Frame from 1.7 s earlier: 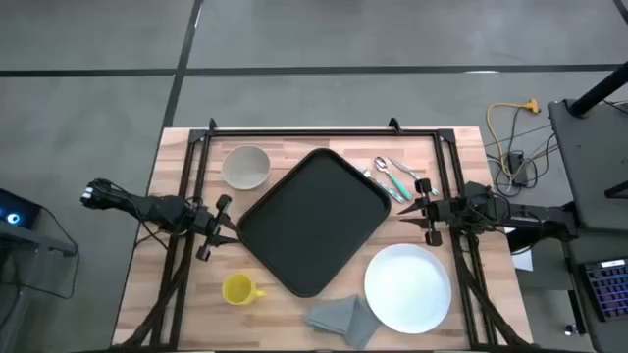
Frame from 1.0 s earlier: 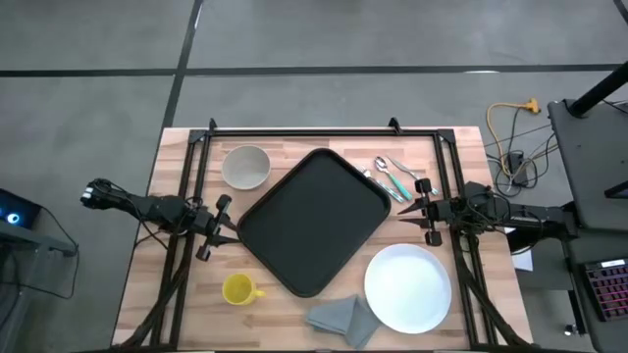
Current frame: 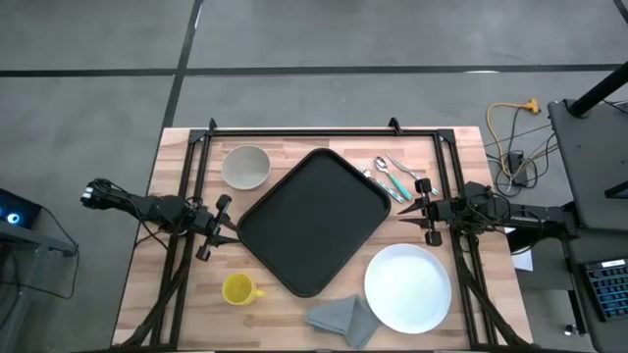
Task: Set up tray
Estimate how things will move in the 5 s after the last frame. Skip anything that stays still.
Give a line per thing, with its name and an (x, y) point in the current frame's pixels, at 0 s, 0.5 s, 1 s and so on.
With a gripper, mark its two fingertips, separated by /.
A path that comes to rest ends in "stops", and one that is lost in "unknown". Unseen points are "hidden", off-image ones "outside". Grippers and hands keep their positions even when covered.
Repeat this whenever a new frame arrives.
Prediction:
robot's left gripper: (245, 234)/(242, 240) (245, 234)/(242, 240) (245, 234)/(242, 240) (244, 234)/(242, 240) (245, 234)/(242, 240) (245, 234)/(242, 240) (244, 234)/(242, 240) (243, 231)/(241, 238) (227, 217)/(225, 225) (206, 202)/(204, 210) (230, 211)/(227, 218)

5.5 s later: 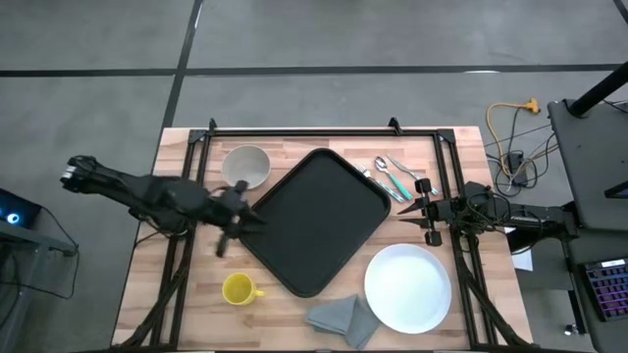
robot's left gripper: (265, 219)/(264, 226) (260, 230)/(260, 236) (244, 254)/(247, 259) (247, 280)/(251, 286) (244, 289)/(249, 294) (247, 292)/(251, 297) (246, 292)/(250, 296) (248, 292)/(252, 297) (247, 293)/(251, 297) (246, 291)/(250, 295) (244, 297)/(244, 298)

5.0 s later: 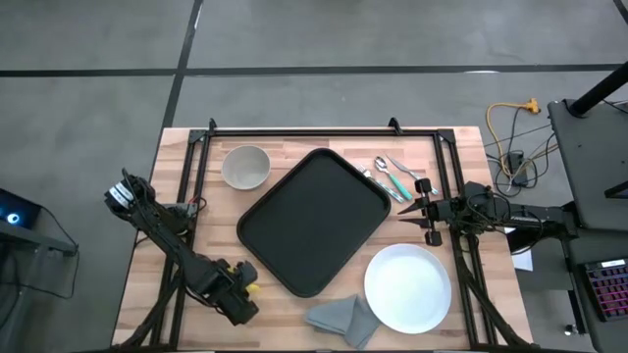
yellow mug: (237, 281) (234, 271) hidden hidden hidden hidden hidden hidden hidden (250, 226) (251, 226)
robot's left gripper: (244, 297)/(244, 298) (239, 285)/(239, 285) (253, 252)/(253, 252) (259, 235)/(259, 235) (258, 236)/(258, 237) (259, 236)/(260, 237) (253, 234)/(254, 236) (256, 233)/(257, 235) (258, 230)/(259, 232) (268, 228)/(268, 230) (263, 234)/(263, 236)

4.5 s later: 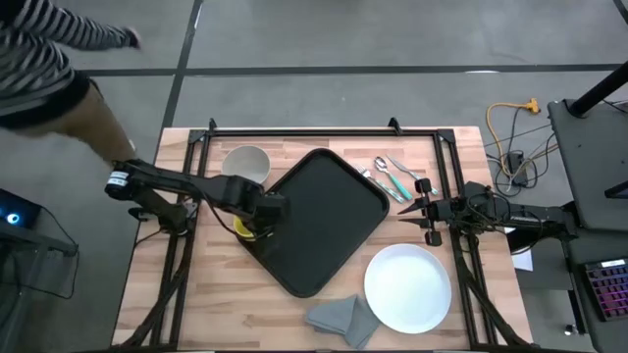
robot's left gripper: (268, 228)/(268, 230) (263, 234)/(263, 236) (244, 224)/(246, 238) (233, 210)/(233, 226) (240, 225)/(234, 241) (233, 224)/(227, 240) (230, 232)/(223, 247) (231, 240)/(223, 254) (235, 244)/(227, 257) stops

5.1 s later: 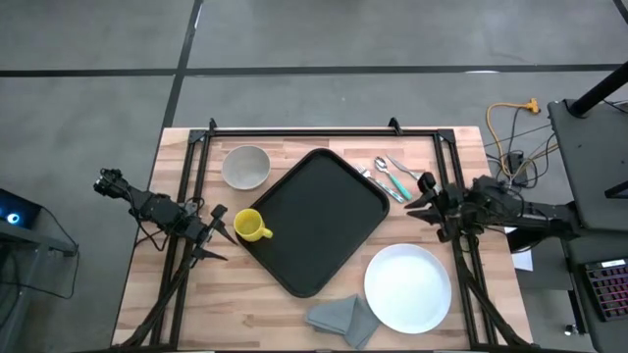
white plate: (407, 288) (407, 288) (407, 288) (407, 288) (407, 288) (407, 288) (407, 288) (407, 288) (410, 288) (393, 282) (359, 263)
robot's left gripper: (235, 244)/(228, 258) (234, 248)/(225, 262) (209, 278)/(195, 286) stops
robot's right gripper: (406, 212)/(404, 208) (394, 209)/(393, 205) (388, 217)/(388, 214) (395, 229)/(394, 225) (395, 236)/(395, 233) (397, 245)/(396, 236) (398, 251)/(397, 243) (400, 253)/(399, 248) (404, 249)/(404, 249) (385, 242)/(385, 242) (360, 224)/(360, 224)

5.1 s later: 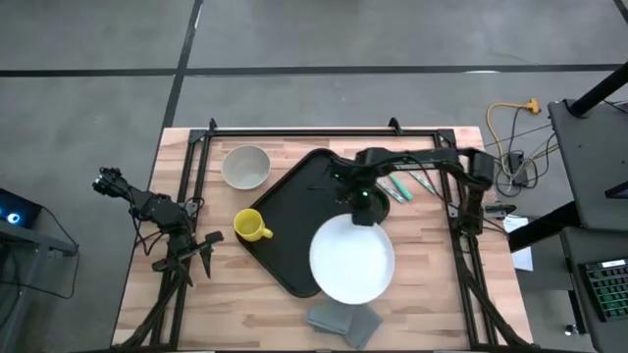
white plate: (351, 259) (333, 239) (320, 238) (314, 240) (311, 243) (310, 247) (307, 248) stops
robot's right gripper: (355, 221)/(355, 221) (340, 206)/(340, 206) (325, 204)/(325, 204) (320, 208)/(320, 208) (314, 209)/(314, 209) (313, 214)/(313, 214) (304, 212)/(304, 212) (301, 211)/(301, 211) (301, 211)/(301, 211) (301, 213)/(301, 209) (300, 208)/(300, 204)

